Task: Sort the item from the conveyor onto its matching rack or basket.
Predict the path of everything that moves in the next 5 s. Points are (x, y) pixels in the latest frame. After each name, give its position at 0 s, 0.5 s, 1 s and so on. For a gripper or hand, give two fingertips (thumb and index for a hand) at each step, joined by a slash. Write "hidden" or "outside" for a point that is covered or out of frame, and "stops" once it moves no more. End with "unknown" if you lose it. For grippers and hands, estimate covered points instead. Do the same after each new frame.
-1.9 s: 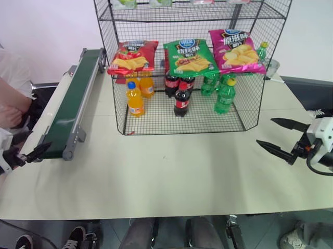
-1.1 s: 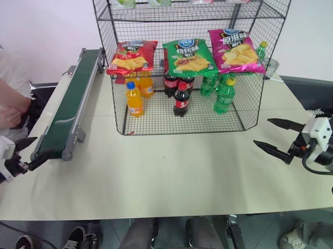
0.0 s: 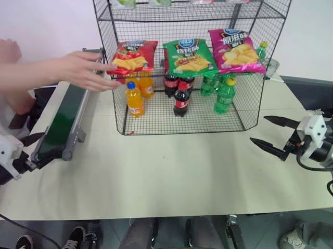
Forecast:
red chip bag: (133, 57) (134, 50) (56, 37) (88, 52) (84, 63) (80, 75) (72, 89) (64, 105) (55, 125) (50, 144) (46, 146)
left gripper: (45, 133)/(63, 147) (47, 130)/(65, 146) (49, 130)/(68, 145) (51, 133)/(71, 144) (31, 140)/(53, 153) (14, 145)/(36, 158) (22, 144)/(39, 160) (27, 147)/(42, 162) (26, 150)/(41, 165) (36, 149)/(44, 163) (40, 151)/(42, 157)
right gripper: (263, 117)/(249, 137) (261, 117)/(247, 137) (248, 117)/(234, 136) (183, 128)/(175, 151) (179, 132)/(174, 156) (176, 134)/(172, 160) (176, 133)/(172, 158) (175, 134)/(172, 160) (173, 136)/(171, 163) (172, 136)/(170, 163) (175, 134)/(173, 161)
hand on the right: (102, 55)/(117, 67) (108, 52)/(119, 60) (37, 35)/(44, 39) (81, 56)/(84, 62) (51, 81)/(54, 86) (29, 103)/(31, 107) (32, 109)/(35, 114) (32, 111)/(35, 116) stops

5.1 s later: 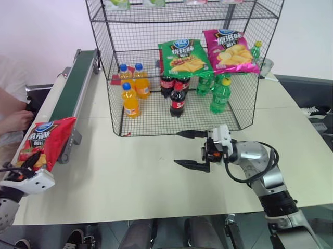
red chip bag: (46, 146) (76, 117) (109, 87) (126, 65) (123, 53) (127, 52) (131, 50) (136, 43) (126, 51) (130, 54) (123, 55)
left gripper: (41, 151)/(42, 156) (71, 120)/(72, 125) (103, 88)/(104, 94) (123, 66)/(123, 72) (124, 48)/(125, 53) (130, 52)/(131, 56) (134, 50)/(135, 55) (133, 38)/(134, 44) (125, 47)/(128, 54) (119, 42)/(131, 61) (129, 56)/(137, 76)
right gripper: (176, 133)/(174, 161) (199, 117)/(189, 141) (217, 103)/(200, 123) (215, 96)/(197, 115) (213, 94)/(194, 113) (215, 90)/(195, 108) (214, 91)/(194, 109) stops

